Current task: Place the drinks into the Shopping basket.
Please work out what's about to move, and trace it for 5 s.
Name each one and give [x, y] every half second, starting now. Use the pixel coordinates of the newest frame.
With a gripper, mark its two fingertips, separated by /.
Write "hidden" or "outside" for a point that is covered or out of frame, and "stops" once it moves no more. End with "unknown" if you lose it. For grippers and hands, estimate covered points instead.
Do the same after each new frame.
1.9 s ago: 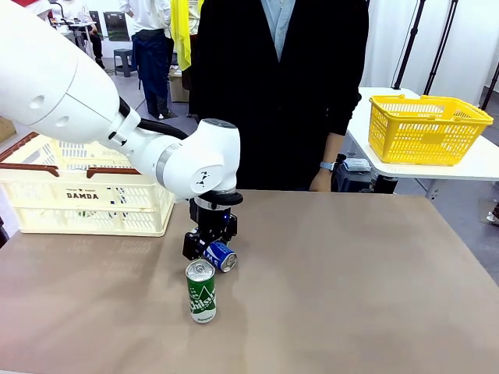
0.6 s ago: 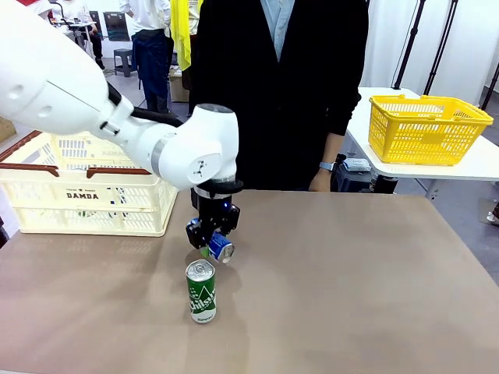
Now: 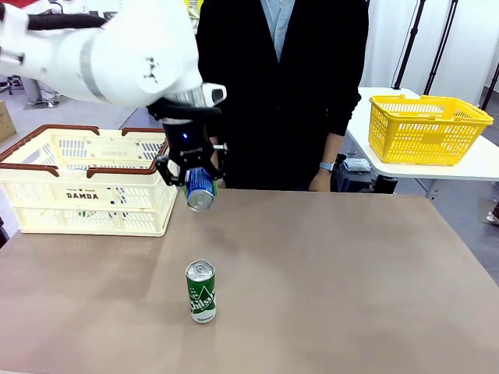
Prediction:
blue drink can: [200, 185] [181, 182] [184, 185] [157, 169] [131, 154] [127, 164] [130, 172] [133, 183] [136, 198] stops
robot's left gripper: [216, 195]/[191, 199] [194, 197]/[173, 192] [199, 198]/[178, 194] [142, 129]/[120, 131] [138, 156]/[120, 158] [140, 173]/[121, 174] [144, 180]/[126, 180] [146, 183]/[128, 183] [150, 183]/[124, 183] [151, 180]/[121, 180] [131, 135]/[98, 134]

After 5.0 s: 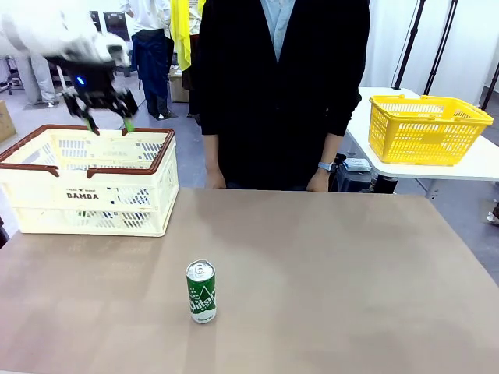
robot's left gripper: [131, 135]/[98, 134] [85, 93]/[65, 114] outside outside outside outside [8, 138]/outside [145, 188]/[98, 197] [199, 230]/[151, 230] [218, 263]/[173, 262] [221, 286]/[177, 281]

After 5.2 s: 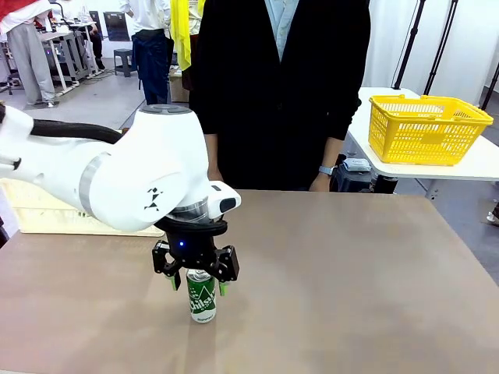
green Chilsung cider can: [201, 291] [201, 291] [201, 291] [200, 288] [177, 231] [128, 139] [84, 98] [105, 117] [111, 128] [121, 153] [124, 166]
robot's left gripper: [224, 293]/[181, 287] [226, 295]/[184, 286] [223, 293]/[188, 286] [218, 293]/[192, 287] [208, 253]/[181, 249] [134, 107]/[105, 105] [99, 95]/[76, 97] [120, 115]/[98, 116] [126, 124]/[105, 124] [132, 152]/[113, 150] [135, 166]/[117, 164]

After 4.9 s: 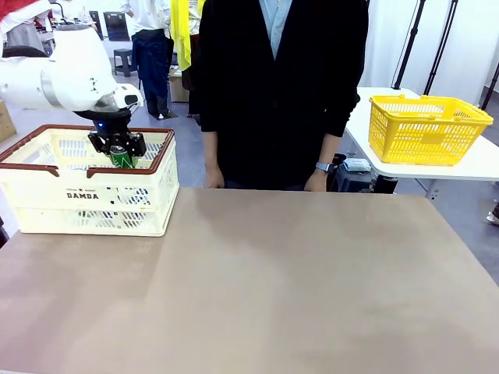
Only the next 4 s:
green Chilsung cider can: [123, 165] [125, 170] [127, 176] [129, 180] stops
robot's left gripper: [135, 165]/[117, 162] [134, 167]/[116, 164] [135, 167]/[115, 164] [138, 160]/[110, 155] [125, 109]/[98, 116] outside outside outside outside

